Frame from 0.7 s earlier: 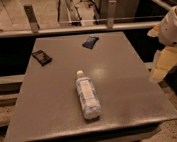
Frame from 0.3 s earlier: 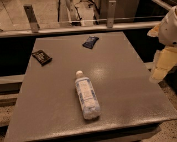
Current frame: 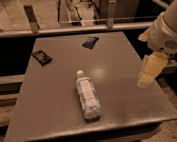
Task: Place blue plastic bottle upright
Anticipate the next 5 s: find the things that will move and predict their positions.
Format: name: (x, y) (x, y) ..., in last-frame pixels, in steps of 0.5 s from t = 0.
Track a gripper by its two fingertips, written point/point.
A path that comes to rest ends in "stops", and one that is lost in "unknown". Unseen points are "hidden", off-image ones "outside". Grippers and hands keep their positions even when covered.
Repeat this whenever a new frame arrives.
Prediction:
clear plastic bottle with blue label: (88, 96) (89, 96) (89, 96) (89, 96) (89, 96) (88, 96) (89, 95) (92, 90) (97, 77) (105, 63) (107, 55)
robot gripper with yellow fingers: (141, 86)/(139, 39) (109, 92)/(117, 49) (89, 94)/(105, 58) (75, 95)/(98, 67) (69, 96)/(97, 76) (70, 97)/(98, 79) (74, 95)/(97, 82) (78, 88)/(95, 79) (80, 75)/(97, 66) (88, 62)/(102, 51) (90, 53)/(100, 42)

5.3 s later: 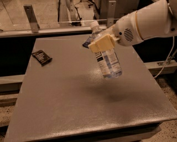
clear plastic bottle with blue label: (106, 51) (101, 53) (99, 55) (98, 58) (98, 60) (98, 61) (100, 61) (101, 60) stops
robot gripper with yellow fingers: (90, 49)/(97, 37) (87, 51)/(93, 37) (87, 55)/(92, 39) (88, 60)/(92, 43) (89, 65)/(92, 46) (89, 66)/(92, 48) (92, 65)/(94, 47) (94, 65)/(96, 45) (93, 67)/(97, 44) (103, 81)/(108, 38) (115, 81)/(120, 35)

